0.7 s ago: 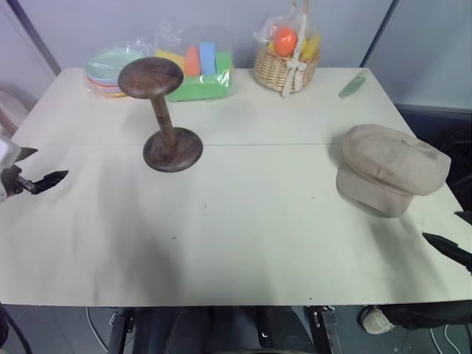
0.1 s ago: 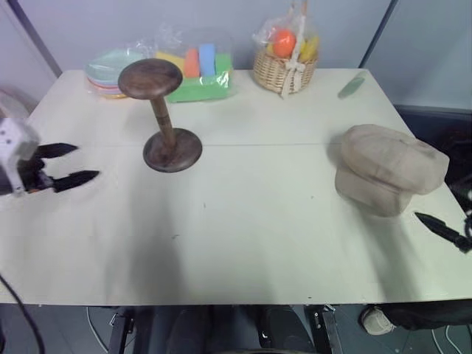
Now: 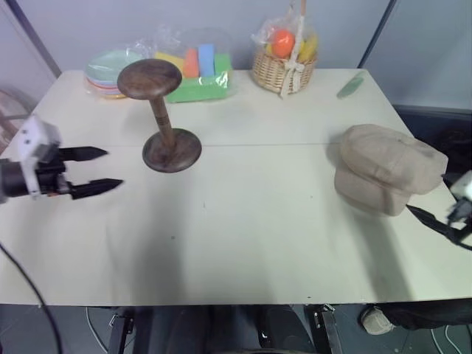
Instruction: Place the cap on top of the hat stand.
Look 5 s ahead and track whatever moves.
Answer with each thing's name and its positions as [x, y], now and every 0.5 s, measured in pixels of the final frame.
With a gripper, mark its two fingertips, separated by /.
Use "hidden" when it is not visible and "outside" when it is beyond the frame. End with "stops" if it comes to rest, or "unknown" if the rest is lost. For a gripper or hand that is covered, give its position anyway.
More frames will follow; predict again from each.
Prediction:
beige cap: [392, 168] [389, 167] [386, 166] [375, 156] [257, 60] [136, 39] [127, 92] [136, 101] [142, 100] [149, 94] [151, 95]
left gripper: [108, 153]/[124, 181] [158, 155]/[167, 188] [208, 158]/[210, 195] [206, 146]/[212, 181] [99, 117]/[124, 140] [9, 109]/[37, 123] [8, 114]/[46, 123] [78, 117]/[108, 146] [153, 113]/[167, 157] [166, 118]/[172, 139] [162, 127]/[161, 135]
right gripper: [441, 176]/[406, 205] [412, 176]/[386, 204] [383, 177]/[367, 202] [364, 169]/[361, 176] [273, 61]/[272, 65] [167, 50]/[169, 55] [154, 103]/[156, 110] [211, 121]/[207, 145] [270, 126]/[263, 166] [286, 104]/[282, 146] [296, 93]/[294, 138]

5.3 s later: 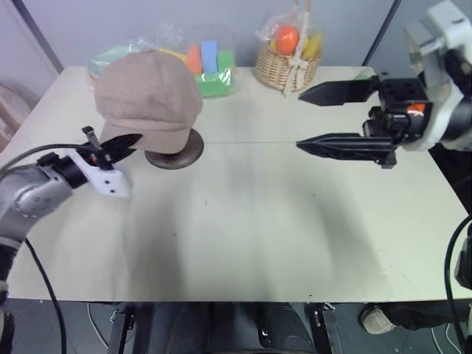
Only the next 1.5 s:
beige cap: [148, 101] [162, 103] [159, 102] [159, 102]
left gripper: [142, 135]/[139, 146] [155, 135]/[150, 145] [123, 138]/[138, 168] [48, 143]/[80, 167]
right gripper: [298, 97]/[296, 144] [296, 97]/[293, 142] [298, 100]/[292, 141] [303, 113]/[296, 145]

